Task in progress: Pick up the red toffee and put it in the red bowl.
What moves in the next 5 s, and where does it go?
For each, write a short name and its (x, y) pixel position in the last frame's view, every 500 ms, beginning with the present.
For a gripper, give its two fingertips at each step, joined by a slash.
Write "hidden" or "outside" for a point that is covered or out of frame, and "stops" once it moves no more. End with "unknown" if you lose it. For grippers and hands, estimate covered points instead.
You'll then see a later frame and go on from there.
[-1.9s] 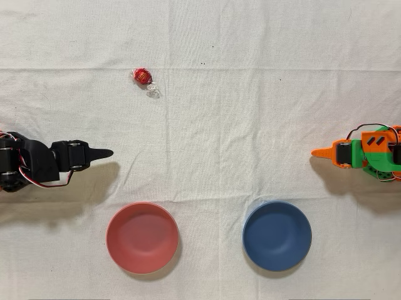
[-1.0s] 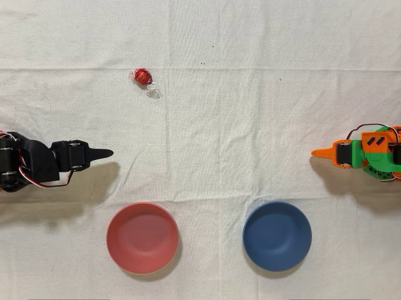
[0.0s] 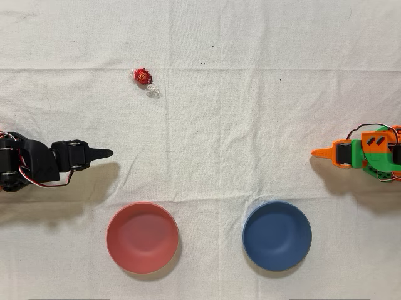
gripper: (111, 153)/(111, 153) (110, 156)/(110, 156) (104, 150)/(104, 150) (106, 111)/(106, 111) (118, 81)/(118, 81) (123, 70)/(123, 70) (131, 73)/(131, 73) (136, 79)/(145, 69) (134, 82)/(146, 65) (139, 81)/(150, 64) (139, 82)/(150, 64)

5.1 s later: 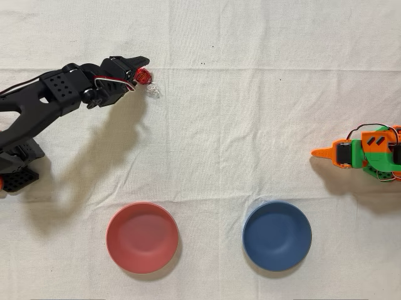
red wrapped toffee: (145, 80) (146, 79) (147, 77) (148, 75) (145, 78) (140, 93) (142, 119) (143, 152) (143, 199) (137, 249) (135, 252)
gripper: (138, 81)/(149, 62) (137, 80)/(148, 62) (140, 79)/(150, 61) (141, 79)/(147, 69) (141, 79)/(146, 69) (132, 91)/(138, 82) (136, 109)/(143, 101) (148, 149)/(156, 142) (147, 190)/(155, 186) (140, 243)/(149, 241) (138, 246)/(146, 244)

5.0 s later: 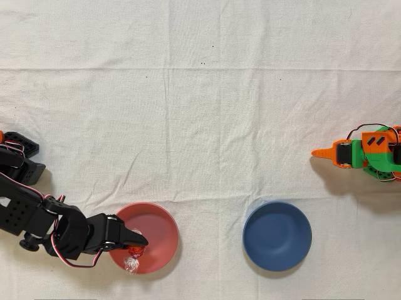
red wrapped toffee: (135, 252) (148, 237) (157, 229) (160, 226) stops
gripper: (138, 246)/(146, 244) (137, 245)/(152, 243) (137, 245)/(156, 242) (134, 245)/(146, 243) (126, 196)/(126, 196) (112, 162)/(112, 162) (119, 161)/(120, 161) (115, 155)/(115, 155) stops

